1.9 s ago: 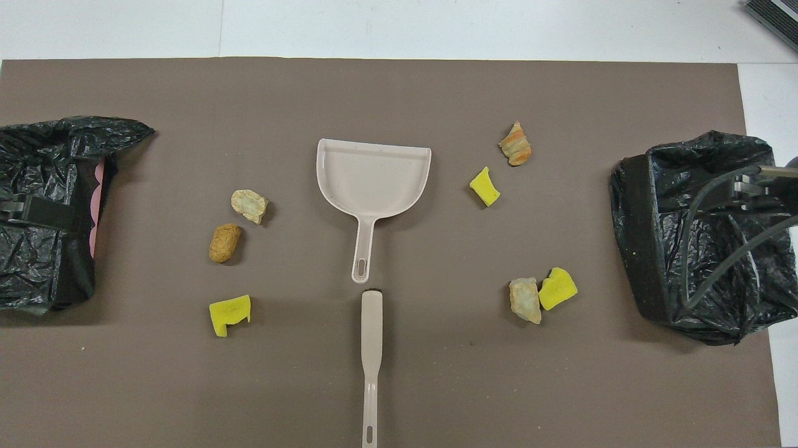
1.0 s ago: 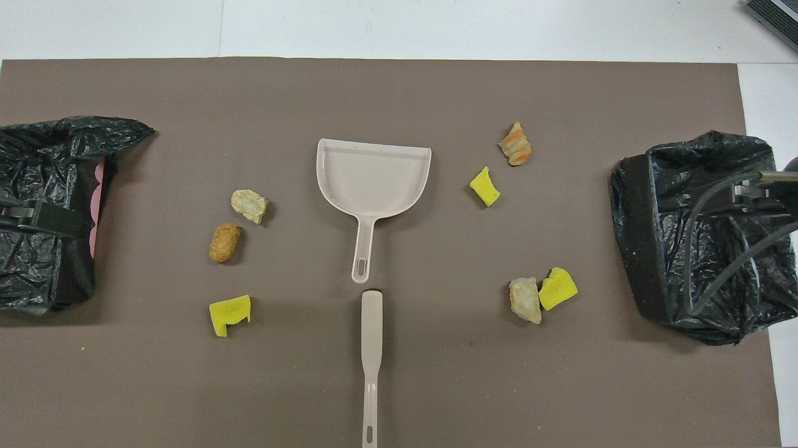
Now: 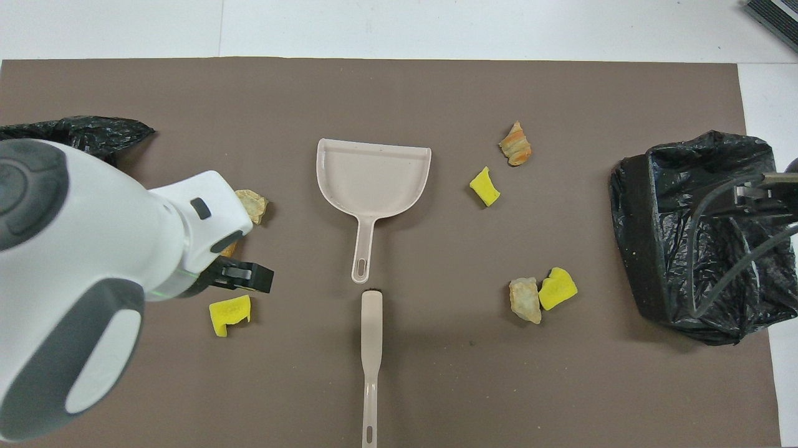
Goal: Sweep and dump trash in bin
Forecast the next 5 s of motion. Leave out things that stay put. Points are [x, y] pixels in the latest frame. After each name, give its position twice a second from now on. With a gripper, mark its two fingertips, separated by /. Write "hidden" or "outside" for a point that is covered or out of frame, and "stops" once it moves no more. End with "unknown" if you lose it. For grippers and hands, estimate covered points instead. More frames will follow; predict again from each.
beige hand brush: [370, 368] [370, 368] [370, 368] [370, 368] [356, 365] [335, 359] [297, 344] [226, 320] [216, 340] [222, 324] [219, 279]
notched yellow sponge piece: [229, 314] hidden [229, 314] [229, 314] [229, 314] [229, 314] [229, 314] [229, 314] [231, 312] [236, 291] [239, 251]
robot's left gripper: [297, 314]/[236, 302] [356, 368]/[302, 350] [385, 385]/[338, 371] [391, 391]/[348, 380] [366, 395]/[354, 392] [333, 382]/[319, 381] [278, 343]/[264, 345] [242, 340]/[228, 346] [240, 357]/[228, 367] [256, 333]/[246, 343] [253, 279]/[243, 289]
robot's right gripper: [773, 217]/[697, 213] [768, 215]/[692, 212] [764, 211]/[690, 214] [757, 211]/[683, 215] [709, 203]/[639, 206] [604, 196]/[541, 196] [500, 204]/[443, 202] [420, 233]/[369, 231] [393, 246]/[345, 245] [390, 249]/[347, 247] [385, 253]/[348, 251]

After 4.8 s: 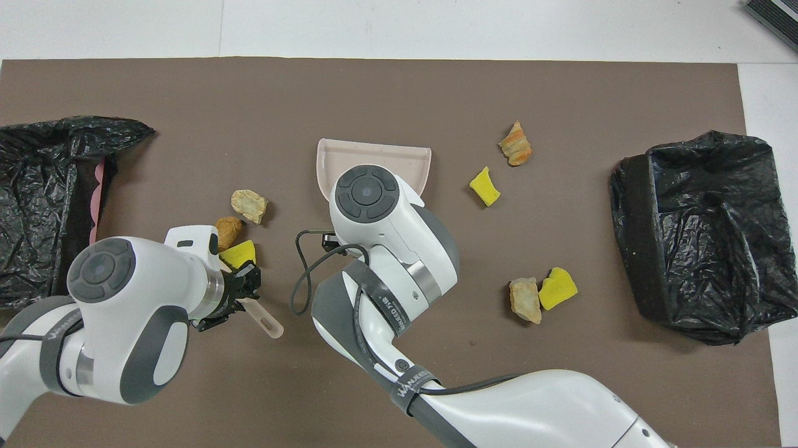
beige dustpan: [373, 193] [373, 193] [369, 190] [370, 173] [370, 172] [399, 230] [401, 244] stops
beige hand brush: [221, 289] [215, 258] [192, 254] [171, 253] [168, 255] [217, 261] [239, 270] [285, 284] [335, 295] [373, 299] [347, 274]
small croissant piece: [249, 205] [249, 205] [249, 205] [249, 205] [250, 205] [262, 202] [279, 207] [317, 208] [342, 209] [361, 211] [346, 204]
brown nugget: [226, 233] [224, 225] [223, 227] [223, 227] [224, 227] [250, 232] [268, 238] [310, 245] [364, 249] [397, 231] [410, 254]
notched yellow sponge piece: [238, 256] [241, 241] [247, 253] [247, 253] [247, 253] [261, 259] [274, 269] [317, 286] hidden hidden [382, 281]
robot's left gripper: [252, 294]/[243, 304] [238, 272]/[227, 280] [208, 274]/[196, 279] [170, 279]/[156, 280] [188, 281]/[176, 279] [221, 285]/[208, 283] [248, 295]/[235, 294] [283, 305]/[270, 305] [356, 318]/[344, 319] [392, 313]/[379, 314] [360, 296]/[346, 299]
robot's right gripper: [386, 252]/[347, 250] [381, 255]/[352, 253] [374, 250]/[359, 251] [409, 229]/[394, 235] [451, 216]/[444, 230] [470, 214]/[471, 229] [470, 227]/[471, 242] [472, 232]/[473, 247] stops

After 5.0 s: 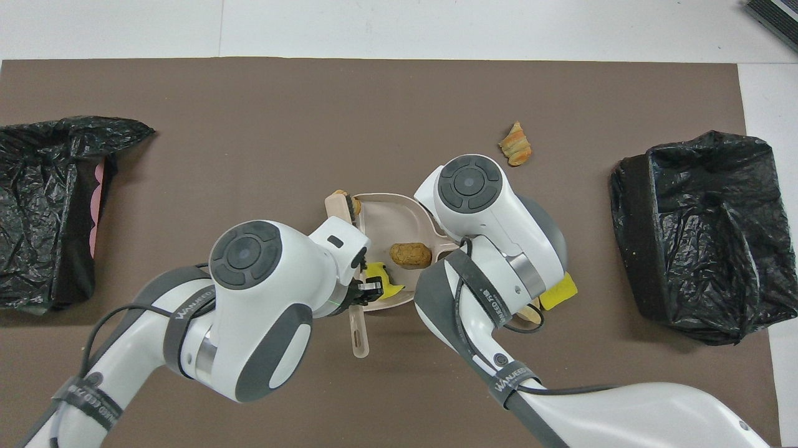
beige dustpan: [403, 249] [403, 249] [405, 249] [406, 249] [406, 248] [423, 225] [476, 192] [611, 193] [713, 210] [779, 234] [780, 239]
beige hand brush: [348, 274] [327, 274] [296, 254] [297, 253] [328, 268] [309, 264] [334, 296] [360, 334] [370, 347] [375, 351] [375, 351]
small croissant piece: [347, 204] [326, 199] [324, 200] [339, 211] [382, 242] [404, 222] [451, 191] [583, 191] [682, 206] [757, 228] [751, 234]
brown nugget: [410, 254] [410, 254] [411, 254] [411, 255] [411, 260] [427, 240] [477, 213] [613, 218] [713, 235] [783, 259] [776, 263]
notched yellow sponge piece: [382, 281] [389, 279] [390, 279] [390, 279] [388, 281] [400, 259] [447, 230] [580, 233] [678, 250] [752, 272] [745, 278]
robot's left gripper: [361, 296]/[347, 299] [331, 297]/[317, 300] [295, 272]/[282, 274] [328, 284]/[316, 282] [337, 299]/[326, 295] [309, 280]/[297, 281] [347, 317]/[334, 319] [378, 366]/[365, 368] [383, 359]/[352, 364] [361, 300]/[313, 313] [289, 238]/[238, 247]
robot's right gripper: [473, 233]/[474, 248] [473, 233]/[474, 248] [474, 234]/[475, 249] [475, 237]/[476, 252] [475, 236]/[476, 251] [488, 224]/[487, 239] [551, 197]/[549, 213] [693, 200]/[691, 217] outside outside outside

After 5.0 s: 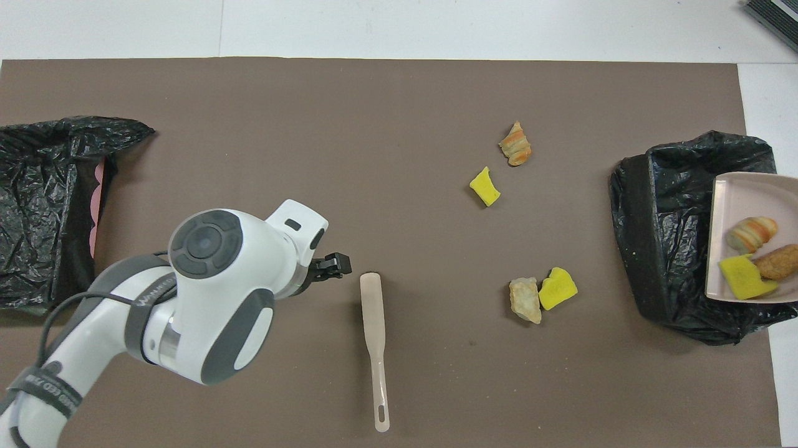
beige dustpan: [781, 239] [773, 243] [785, 226] [754, 206] [659, 168] [584, 136] [479, 125] [391, 144] [371, 164] [366, 169] [365, 169]
small croissant piece: [752, 234] [707, 236] [706, 236] [706, 236] [706, 236] hidden [706, 236] stops
brown nugget: [778, 263] [709, 264] [711, 262] [710, 261] hidden [710, 261] stops
notched yellow sponge piece: [747, 277] [697, 291] stops
robot's left gripper: [291, 239]/[240, 248] [189, 204]/[135, 209] [104, 204]/[41, 208] [86, 201]/[18, 202] [78, 211]/[9, 209] stops
robot's right gripper: outside outside outside outside [756, 210]/[741, 227] [597, 198]/[579, 205] [465, 184]/[448, 185] [382, 210]/[366, 209] [374, 220]/[358, 219] [375, 221]/[359, 221] [380, 216]/[358, 216]

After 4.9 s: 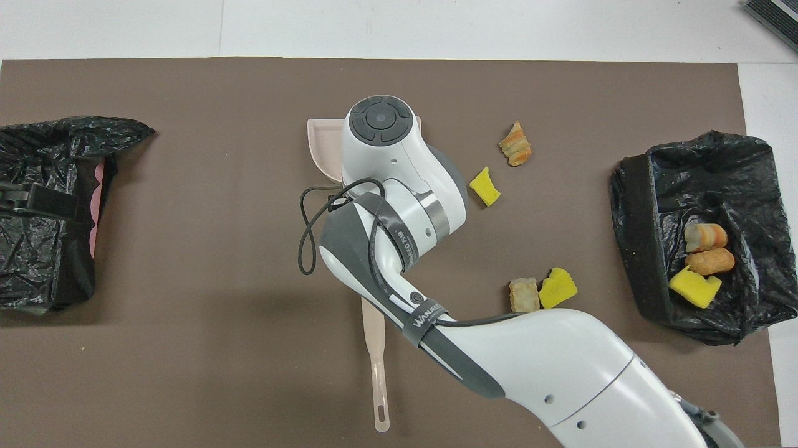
beige dustpan: [365, 169] [365, 169] [365, 169] [365, 169] [365, 169] [365, 169] [366, 169] [368, 169] [370, 169] [356, 171] [355, 185]
beige hand brush: [375, 351] [375, 351] [375, 351] [375, 351] [376, 351] [378, 352] [396, 352] [469, 342] [538, 333] [570, 345] [564, 347]
robot's left gripper: [77, 214]/[9, 210] [121, 214]/[55, 204] [213, 196]/[152, 186] [318, 201]/[265, 194] [369, 201]/[320, 198] [396, 224]/[352, 220] [389, 221]/[353, 219] [380, 223]/[364, 222] [361, 218]/[345, 216] [319, 229]/[304, 221] [286, 228]/[280, 214]
robot's right gripper: [378, 216]/[358, 216] [396, 251]/[366, 253] [402, 344]/[368, 348] [400, 392]/[362, 397] [398, 397]/[370, 401] [388, 400]/[375, 401] [415, 404]/[402, 400] [494, 388]/[480, 382] [558, 388]/[543, 383] [582, 396]/[567, 393] [551, 399]/[537, 396]

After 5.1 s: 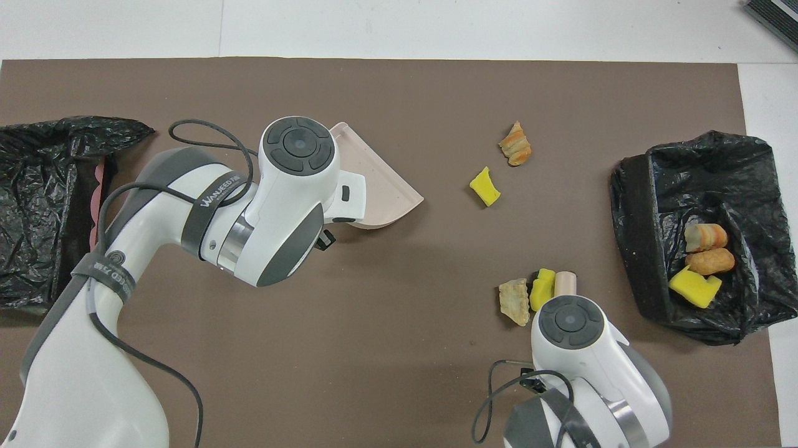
beige dustpan: [357, 189] [359, 228] [383, 260] [387, 266] [391, 272] [379, 252] [377, 241] stops
beige hand brush: [559, 346] [510, 343] [475, 336] [447, 330] [419, 307] [475, 257] [535, 200] [558, 169] [551, 176] [500, 209] [428, 253]
pale bread piece: [514, 301] [486, 301] [453, 301] [431, 295] [382, 272] [367, 253] [364, 243] stops
yellow sponge chunk: [542, 289] [502, 286] [467, 277] [439, 270] [393, 245] [390, 232] [385, 217] [381, 216] [380, 214] [377, 216] [372, 219]
small yellow sponge piece: [484, 187] [484, 187] [484, 187] [484, 187] [484, 187] [484, 187] [484, 187] [484, 187] [484, 187] [454, 206] [395, 244]
orange striped croissant piece: [515, 144] [515, 144] [515, 144] [515, 144] [515, 144] [515, 144] [515, 144] [515, 144] [511, 147] [466, 172] [398, 209]
robot's left gripper: [277, 226]/[273, 211] [283, 234]/[281, 218] [314, 268]/[315, 252] [324, 282]/[326, 266] [314, 275]/[315, 259] [307, 265]/[305, 249] [307, 269]/[302, 254] stops
robot's right gripper: [541, 398]/[527, 395] [512, 390]/[498, 386] [455, 384]/[443, 379] [398, 380]/[385, 375] [422, 362]/[407, 360] [481, 312]/[466, 313] [569, 238]/[555, 243] [587, 196]/[574, 201] [566, 214]/[554, 217] [519, 245]/[507, 247] [446, 295]/[434, 297]

